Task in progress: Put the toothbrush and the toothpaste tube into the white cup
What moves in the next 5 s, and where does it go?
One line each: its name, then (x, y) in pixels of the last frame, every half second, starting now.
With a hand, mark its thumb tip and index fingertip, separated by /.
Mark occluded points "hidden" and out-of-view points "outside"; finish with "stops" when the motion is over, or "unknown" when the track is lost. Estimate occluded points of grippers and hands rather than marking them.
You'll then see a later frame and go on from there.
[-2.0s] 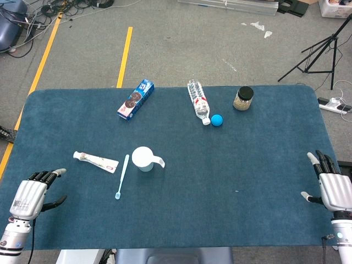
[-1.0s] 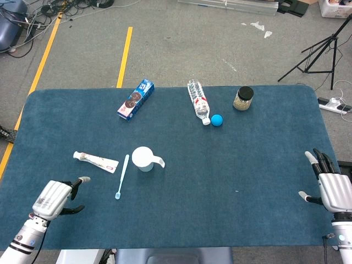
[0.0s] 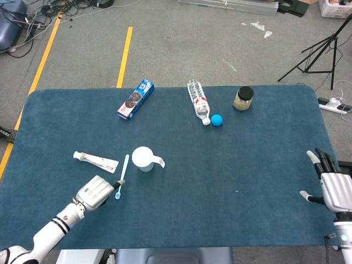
light blue toothbrush: (123, 177) (123, 177) (122, 177) (121, 176) (116, 174) stops
left robot hand: (106, 200)/(124, 182) (110, 198)/(127, 182) (110, 196)/(126, 181) (106, 196)/(121, 181) (101, 194)/(115, 179) (101, 197)/(114, 181) (105, 193)/(111, 174) (114, 184)/(117, 166) (120, 181)/(122, 164) (120, 179)/(121, 164) (121, 178)/(121, 164)

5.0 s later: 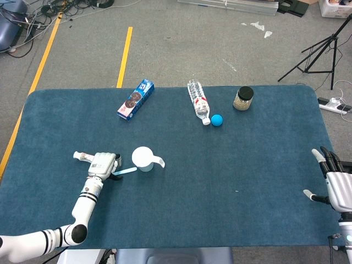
light blue toothbrush: (115, 174) (115, 174) (116, 173) (114, 174) (114, 175) (111, 176) (104, 174) (101, 162) (122, 148) (141, 137) (150, 139)
left robot hand: (122, 178)/(120, 164) (124, 177)/(122, 167) (123, 174)/(121, 168) (122, 175)/(120, 169) (122, 175)/(120, 170) (119, 175)/(117, 170) (111, 173)/(109, 167) (109, 160)/(106, 155) (129, 144)/(125, 138) (145, 135)/(142, 129) (154, 137)/(151, 132)

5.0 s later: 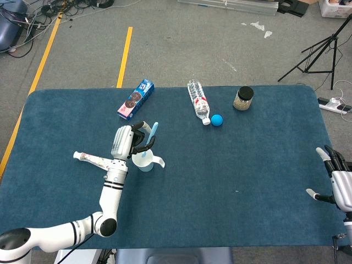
light blue toothbrush: (150, 139) (151, 140) (149, 142) (147, 145) (145, 147) (143, 149) (141, 150) (138, 151) (136, 153) stops
left robot hand: (154, 137)/(151, 132) (155, 138)/(151, 134) (153, 140)/(149, 135) (151, 142)/(148, 138) (150, 144)/(147, 140) (146, 145)/(143, 140) (142, 146)/(139, 141) (145, 154)/(141, 142) (146, 159)/(142, 141) (133, 161)/(130, 142) (96, 172)/(98, 139)
right robot hand: (307, 190)/(317, 148) (305, 190)/(315, 149) (305, 190)/(314, 149) (305, 190)/(314, 149) (305, 190)/(313, 149) (304, 190)/(313, 149) (303, 190)/(312, 149) (303, 190)/(312, 149) (303, 190)/(312, 149) (304, 190)/(312, 149) (301, 191)/(308, 151)

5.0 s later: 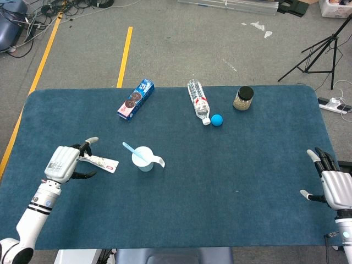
white toothpaste tube: (97, 162) (97, 162) (97, 162) (96, 162) (95, 163) (97, 161) (96, 161) (94, 161) (89, 160) (82, 160) (81, 158)
left robot hand: (96, 172)/(98, 139) (90, 174)/(97, 144) (87, 170)/(98, 145) (83, 168)/(91, 150) (82, 167)/(87, 152) (84, 165)/(88, 152) (84, 162)/(87, 153) (82, 161)/(85, 152) (78, 161)/(80, 152) stops
right robot hand: (301, 191)/(308, 151) (304, 190)/(313, 149) (308, 189)/(320, 147) (308, 189)/(320, 147) (308, 189)/(318, 147) stops

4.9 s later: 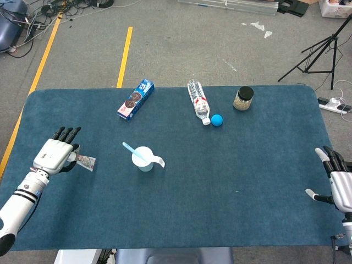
white toothpaste tube: (80, 160) (86, 151) (97, 154) (113, 155) (124, 153) (132, 153) (136, 154) (140, 156) stops
left robot hand: (76, 162)/(78, 152) (81, 153)/(82, 143) (93, 155)/(94, 145) (109, 158)/(111, 147) (122, 155)/(123, 144) (128, 154)/(130, 144) (132, 155)/(134, 145) (139, 158)/(141, 148) (140, 158)/(142, 149) (138, 158)/(142, 149) (137, 158)/(144, 145)
right robot hand: (306, 190)/(316, 149) (307, 191)/(317, 149) (308, 191)/(318, 149) (308, 191)/(319, 149) (309, 191)/(320, 148) stops

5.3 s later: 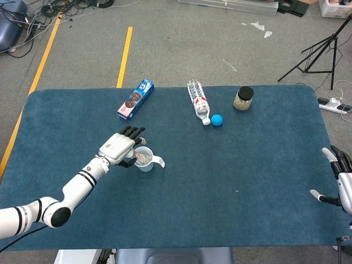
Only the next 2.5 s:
left robot hand: (136, 158)/(145, 143) (133, 160)/(141, 145) (129, 162)/(139, 144) (113, 165)/(124, 139) (84, 172)/(91, 143) (65, 185)/(67, 155)
right robot hand: (311, 191)/(323, 148) (311, 191)/(323, 148) (311, 191)/(322, 148) (310, 191)/(321, 149) (308, 192)/(318, 150) (306, 192)/(315, 151)

